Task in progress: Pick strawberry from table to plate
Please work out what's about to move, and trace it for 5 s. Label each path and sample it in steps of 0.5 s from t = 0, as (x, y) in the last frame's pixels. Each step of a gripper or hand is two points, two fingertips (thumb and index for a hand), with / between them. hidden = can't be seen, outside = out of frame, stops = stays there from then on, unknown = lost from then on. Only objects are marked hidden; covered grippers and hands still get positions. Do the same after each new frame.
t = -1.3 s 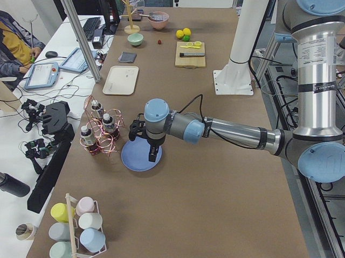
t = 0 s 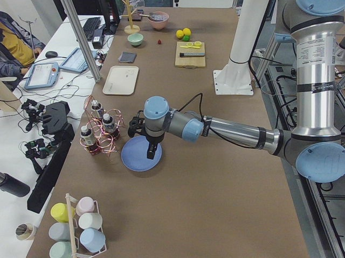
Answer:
blue plate: (141, 154) (141, 154) (141, 154) (141, 154) (141, 154) (141, 154) (142, 152) (144, 150) (144, 125) (148, 107) (155, 96)
left gripper: (150, 159)/(151, 157) (150, 162)/(152, 160) (147, 166)/(148, 164) (136, 172)/(137, 170) (136, 174)/(137, 172) (135, 176)/(137, 173) (135, 174)/(136, 173) (135, 172)/(136, 170) (136, 148)/(137, 146) (143, 127)/(144, 126) (154, 112)/(155, 110)
right gripper: (176, 6)/(178, 6) (176, 6)/(178, 6) (175, 8)/(177, 8) (173, 14)/(175, 14) (173, 14)/(175, 14) (173, 14)/(175, 14) (174, 15)/(175, 15) (174, 15)/(175, 15) (168, 15)/(170, 15) (164, 20)/(166, 20) (162, 29)/(164, 29)
human hand on the left: (27, 69)/(27, 71) (27, 69)/(27, 71) (27, 69)/(27, 71) (27, 69)/(27, 71) (27, 69)/(27, 71) (27, 69)/(27, 71) (27, 69)/(27, 71) (27, 69)/(27, 71) (28, 62)/(30, 65) outside outside

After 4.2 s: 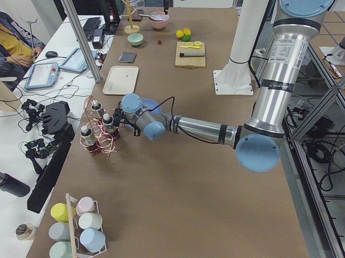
blue plate: (143, 113) (151, 102) (159, 90) (166, 81) (168, 85) stops
red strawberry: (160, 42) (160, 42) (160, 42) (160, 42) (160, 42) hidden hidden hidden hidden hidden (166, 92)
left gripper: (136, 136)/(137, 134) (148, 120)/(149, 119) (160, 104)/(160, 103) (169, 92)/(170, 90) (170, 94)/(170, 93) (165, 100)/(166, 98) (161, 105)/(161, 103) (156, 110)/(157, 108) (151, 116)/(152, 114) (145, 129)/(147, 128) (143, 152)/(144, 150)
right gripper: (165, 15)/(167, 15) (163, 24)/(165, 24) (161, 34)/(163, 34) (159, 42)/(161, 42) (159, 44)/(160, 44) (162, 53)/(164, 53) (166, 62)/(168, 62) (170, 72)/(171, 72) (164, 53)/(165, 53) (162, 32)/(164, 32) (166, 15)/(168, 15)
human hand on the left: (28, 59)/(32, 62) outside outside outside outside outside outside (26, 68)/(29, 70) stops

